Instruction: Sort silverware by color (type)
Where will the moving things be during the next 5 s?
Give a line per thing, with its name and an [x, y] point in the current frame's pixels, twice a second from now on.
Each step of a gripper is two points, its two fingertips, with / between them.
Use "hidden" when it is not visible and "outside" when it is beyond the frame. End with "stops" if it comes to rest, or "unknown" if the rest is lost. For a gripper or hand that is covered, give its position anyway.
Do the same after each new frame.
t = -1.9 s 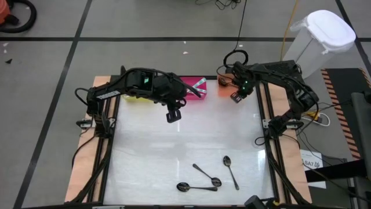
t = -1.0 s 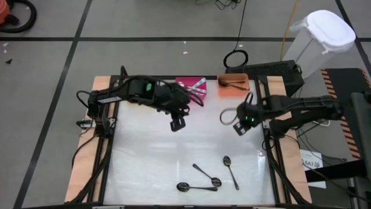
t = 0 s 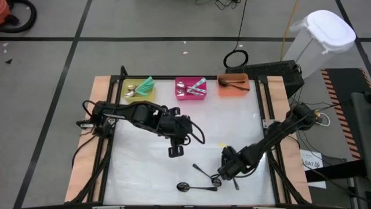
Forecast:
black spoon: [231, 171] [231, 171] [233, 170] [236, 163] [234, 149] [228, 139] [224, 132] [223, 129] stops
robot's left gripper: [187, 133]/[187, 139] [184, 139]/[184, 145] [185, 136]/[185, 142] [188, 127]/[189, 133] [191, 117]/[196, 125] [195, 109]/[204, 114] [202, 116]/[212, 117] [207, 120]/[218, 121] [209, 121]/[218, 122] [214, 120]/[217, 120] [216, 119]/[216, 119]
robot's right gripper: [229, 169]/[234, 166] [227, 173]/[232, 170] [230, 170]/[231, 170] [234, 164]/[234, 163] [232, 148]/[232, 147] [227, 139]/[227, 139] [223, 132]/[223, 132] [221, 128]/[221, 128] stops

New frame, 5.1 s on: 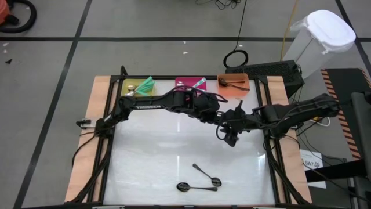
black spoon: [224, 127] [229, 128] [232, 121] [231, 116] [231, 115] [231, 114] [231, 103] [230, 88] [230, 82] [231, 83] [232, 85]
robot's left gripper: [216, 119]/[216, 119] [221, 121]/[221, 121] [223, 114]/[223, 114] [222, 110]/[222, 110] [222, 109]/[222, 109] [221, 113]/[223, 114] [208, 100]/[213, 105] [203, 103]/[205, 110] [183, 95]/[186, 103] [181, 89]/[184, 96] [180, 89]/[184, 96]
robot's right gripper: [220, 129]/[222, 126] [236, 131]/[238, 125] [239, 128]/[241, 121] [238, 124]/[241, 117] [237, 123]/[238, 120] [237, 121]/[237, 120] [237, 113]/[238, 112] [235, 94]/[236, 93] [240, 86]/[241, 85] [240, 88]/[241, 87] [241, 85]/[242, 82]

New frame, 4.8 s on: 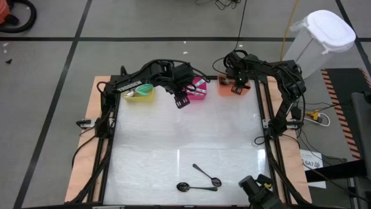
robot's left gripper: [181, 89]/[184, 96] [181, 90]/[184, 97] [180, 94]/[184, 101] [190, 108]/[191, 116] [194, 125]/[194, 134] [213, 155]/[210, 165] [213, 169]/[209, 179] [213, 170]/[208, 181] [212, 171]/[208, 179] [209, 177]/[208, 179] [209, 174]/[209, 174]
robot's right gripper: [241, 86]/[242, 84] [240, 84]/[242, 80] [234, 89]/[237, 85] [229, 97]/[233, 93] [241, 108]/[244, 104] [250, 114]/[252, 109] [254, 114]/[256, 109] [255, 113]/[256, 108] stops

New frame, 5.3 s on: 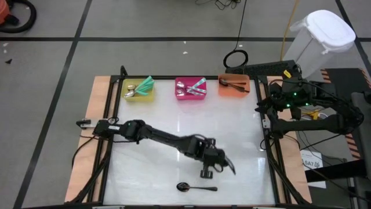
black spoon: [214, 160] [221, 125] [227, 98] [225, 90] [224, 87] [224, 87] [223, 81] [222, 74] [221, 69] [223, 70] [227, 73]
robot's left gripper: [214, 162]/[214, 162] [221, 127]/[221, 127] [230, 97]/[230, 97] [228, 86]/[228, 86] [225, 83]/[225, 83] [225, 83]/[225, 83] [224, 86]/[225, 86] [206, 93]/[209, 94] [190, 92]/[193, 94] [188, 88]/[190, 92] [188, 96]/[189, 99]
robot's right gripper: [254, 110]/[256, 105] [253, 112]/[255, 108] [239, 111]/[240, 107] [233, 108]/[233, 104] [223, 108]/[223, 105] [218, 106]/[218, 104] [219, 105]/[219, 105] [226, 93]/[226, 93] [221, 83]/[221, 83] [226, 83]/[226, 83] [231, 83]/[231, 83]

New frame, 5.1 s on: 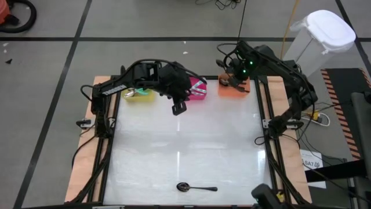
black spoon: [228, 73] [230, 78] [232, 81] [232, 84] stops
robot's left gripper: [188, 96]/[189, 100] [189, 97]/[190, 101] [189, 97]/[190, 101] [189, 97]/[190, 100] [190, 96]/[191, 99] [191, 111]/[192, 119] [196, 146]/[195, 157] [197, 174]/[196, 186] [200, 182]/[200, 194] [196, 188]/[195, 197] [196, 189]/[195, 194]
robot's right gripper: [233, 84]/[233, 84] [238, 87]/[238, 87] [244, 89]/[244, 89] [245, 89]/[246, 87] [243, 87]/[247, 84] [240, 89]/[243, 86] [248, 106]/[251, 102] [246, 114]/[247, 109] [243, 116]/[244, 111] [237, 116]/[238, 111] [236, 115]/[237, 110]

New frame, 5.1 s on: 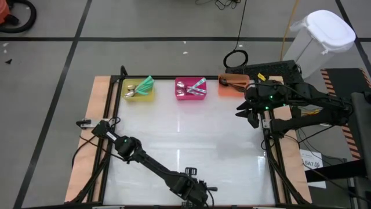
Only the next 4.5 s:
black spoon: [195, 188] [195, 188] [197, 186] [199, 173] [202, 160] [207, 153] [209, 152] [213, 154] [217, 151] [220, 146]
robot's left gripper: [195, 187]/[194, 192] [194, 186]/[194, 191] [195, 185]/[195, 185] [197, 174]/[197, 174] [200, 161]/[200, 161] [204, 152]/[204, 152] [206, 154]/[206, 154] [212, 156]/[212, 156] [211, 157]/[211, 157] [212, 149]/[213, 154]
robot's right gripper: [236, 115]/[237, 110] [235, 115]/[236, 110] [235, 115]/[236, 110] [238, 119]/[238, 115] [238, 128]/[237, 123] [238, 139]/[235, 132] [240, 150]/[235, 144] [234, 151]/[230, 144] [231, 151]/[231, 151] [234, 150]/[234, 150]

